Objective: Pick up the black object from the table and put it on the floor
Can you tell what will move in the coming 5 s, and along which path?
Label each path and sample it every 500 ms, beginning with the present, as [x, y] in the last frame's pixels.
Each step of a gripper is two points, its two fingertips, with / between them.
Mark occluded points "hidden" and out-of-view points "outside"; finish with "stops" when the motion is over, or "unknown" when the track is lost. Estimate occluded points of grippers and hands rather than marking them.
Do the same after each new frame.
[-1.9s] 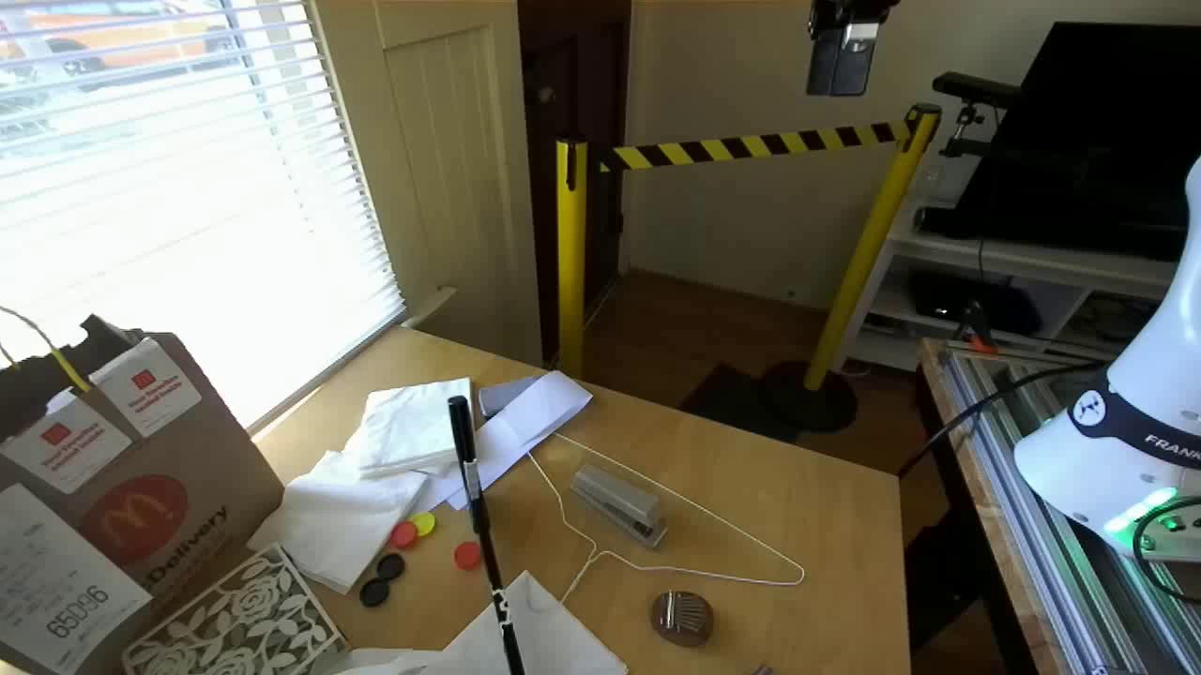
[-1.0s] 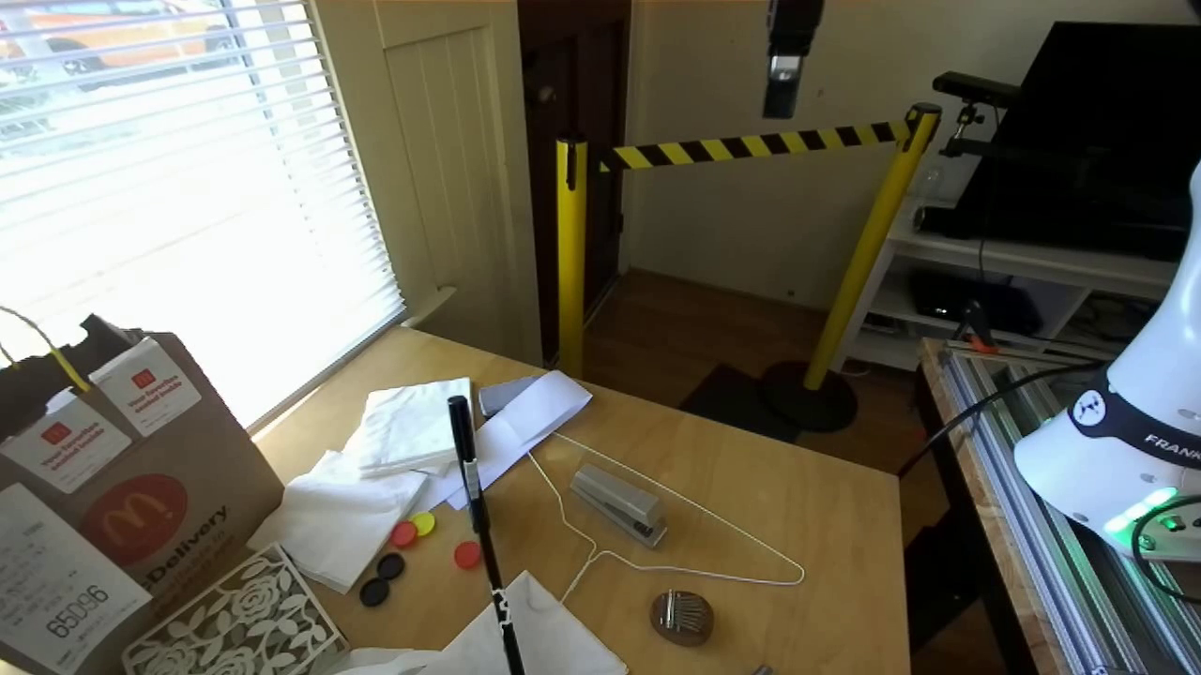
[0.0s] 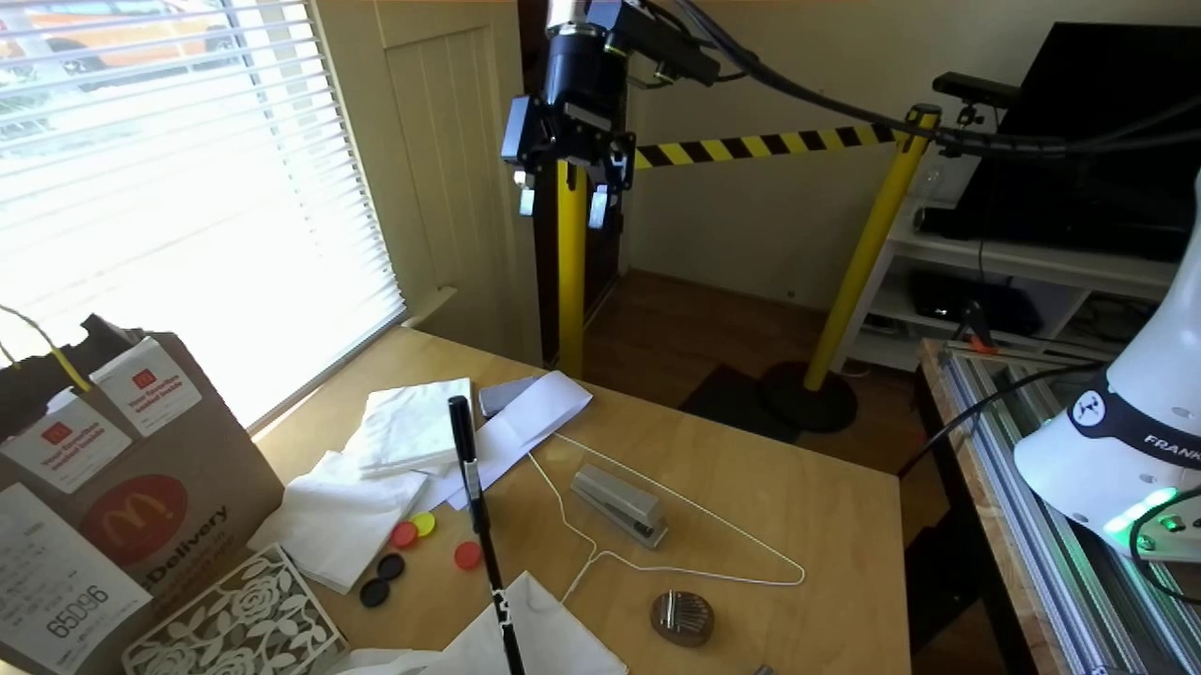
gripper: [596, 228]/[533, 218] [595, 220]/[532, 208] [550, 276]/[485, 268] [513, 302]/[446, 296] [501, 319]/[434, 315] [496, 339]/[428, 337] [508, 377]/[441, 378] [511, 395]/[445, 398] [505, 405]/[440, 409] [492, 417]/[434, 419] [483, 427]/[442, 429]

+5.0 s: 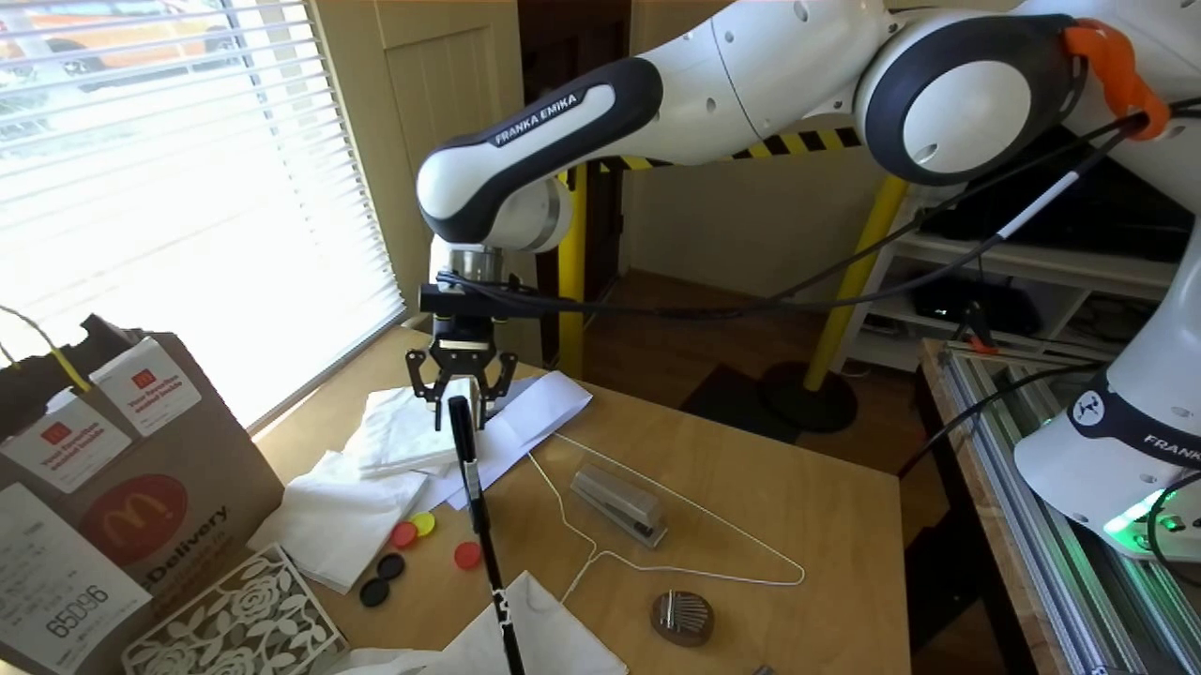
black reacher grabber tool: [486, 544] [470, 544] [470, 520] [470, 494] [471, 469] [464, 431] [473, 394] [504, 355] [508, 340] [489, 356] [447, 356]
gripper: [483, 427]/[442, 429] [465, 428]/[443, 428] [455, 401]/[431, 401] [451, 337]/[426, 335] [453, 276]/[426, 271] [441, 203]/[414, 193] [450, 137]/[423, 121] [466, 52]/[441, 30] outside outside outside

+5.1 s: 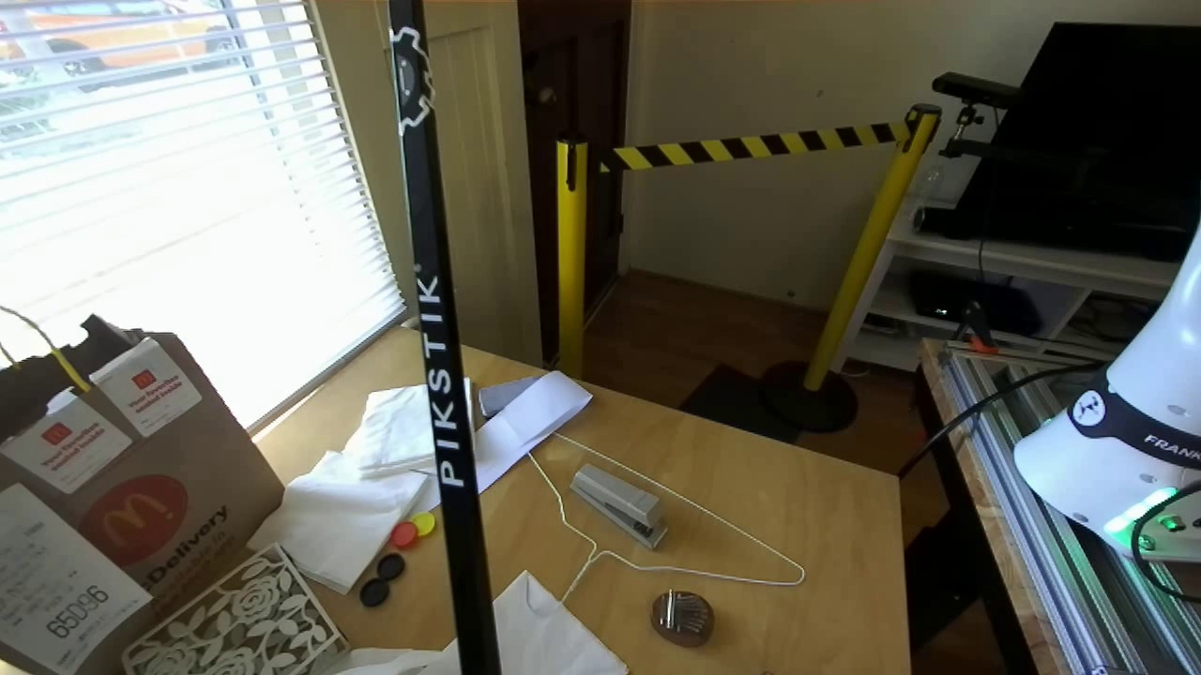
black reacher grabber tool: [441, 356] [378, 348] [331, 354] [284, 369] [329, 339] [405, 262] [488, 200] [551, 178] [619, 170] [667, 168] [679, 173]

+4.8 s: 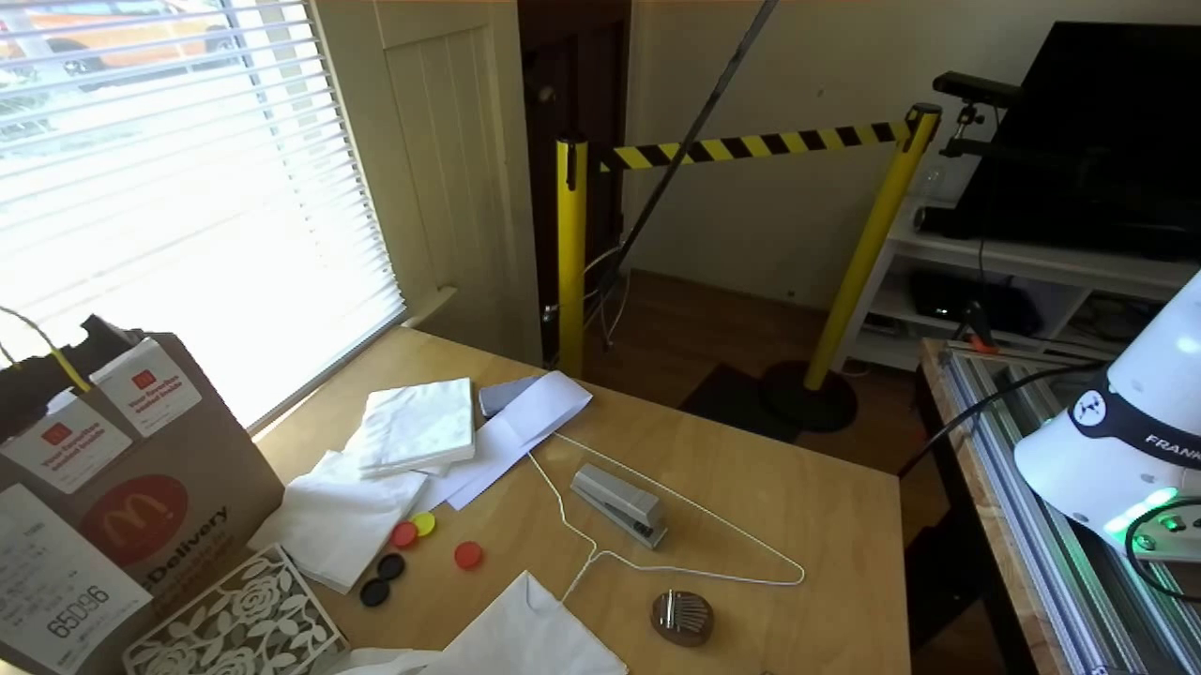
black reacher grabber tool: [676, 161] [684, 189] [687, 214] [682, 234] [641, 269] [596, 307] [567, 329] [560, 344] [534, 359] [502, 374] hidden
gripper: outside outside [815, 9]/outside [807, 25]/[789, 14] [739, 75]/[722, 65] [661, 129]/[644, 121] [622, 166]/[606, 158] [622, 179]/[607, 170] [560, 234]/[545, 226] [524, 257]/[510, 250] [525, 272]/[511, 264]

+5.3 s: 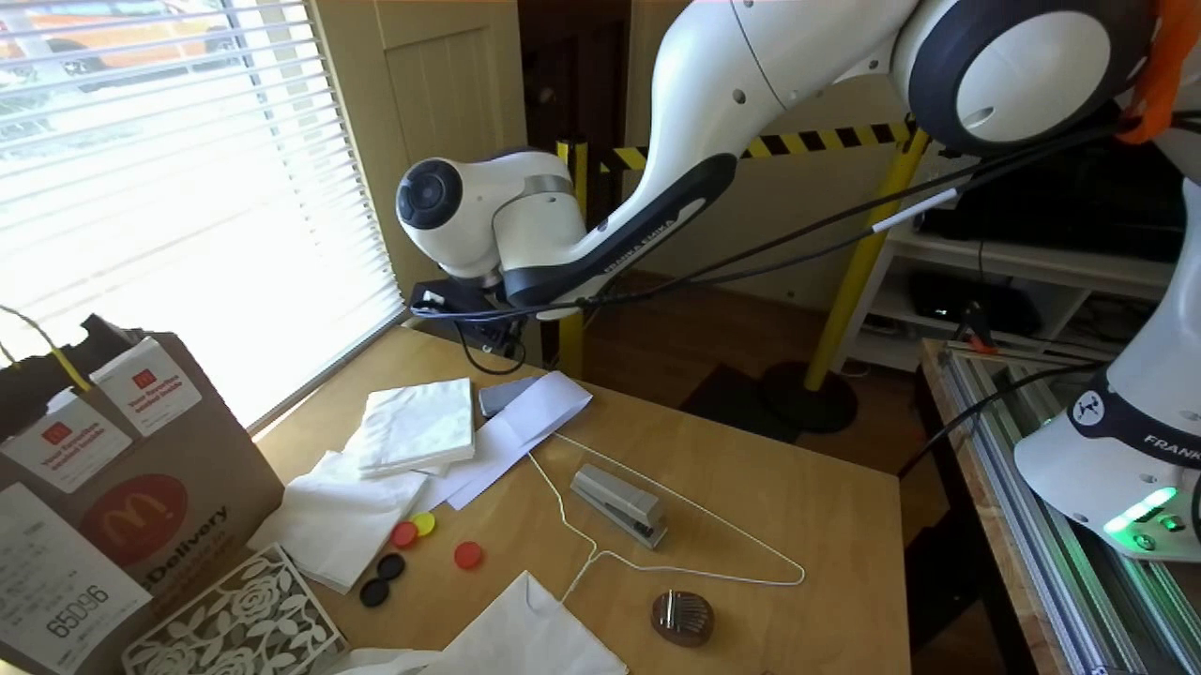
gripper: [519, 295]/[504, 288] [504, 302]/[489, 297] [499, 302]/[483, 298] [497, 300]/[481, 296] [485, 282]/[469, 277] [485, 282]/[469, 278] [490, 261]/[473, 259] [495, 290]/[478, 289] [495, 294]/[479, 293] [495, 300]/[458, 298] [496, 301]/[441, 297]

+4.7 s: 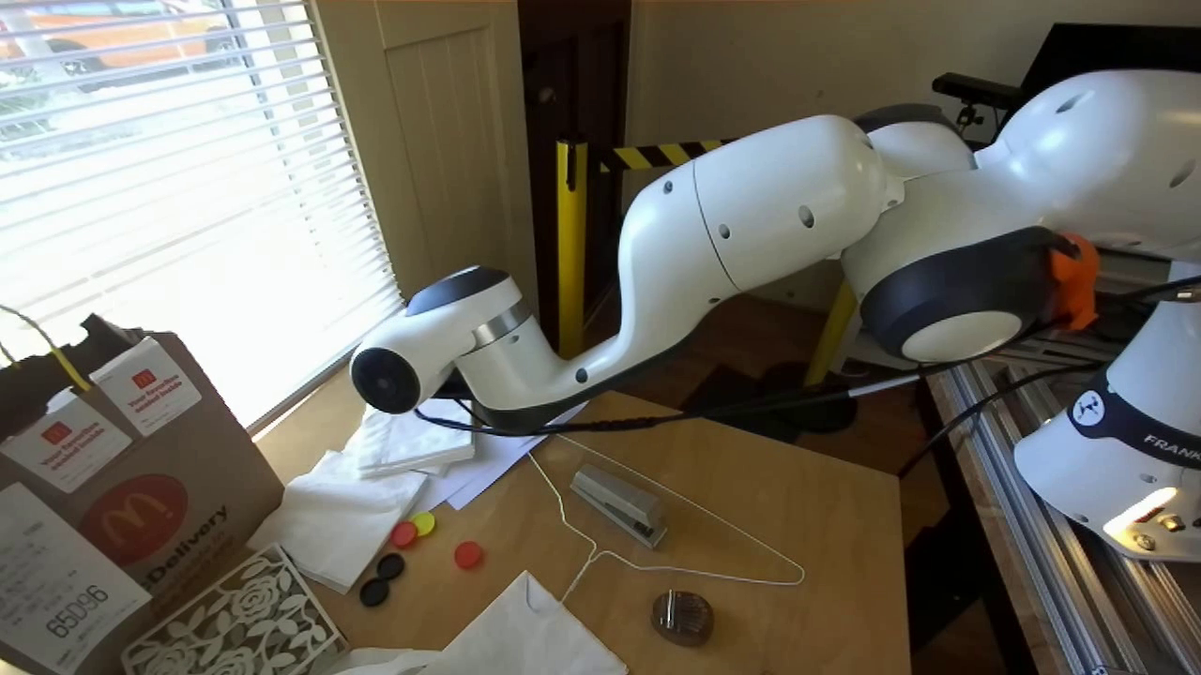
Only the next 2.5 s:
gripper: [495, 300]/[445, 297] [495, 304]/[440, 294] [451, 255]/[388, 228] [439, 236]/[375, 191] [443, 372]/[389, 298] [485, 277]/[458, 213]

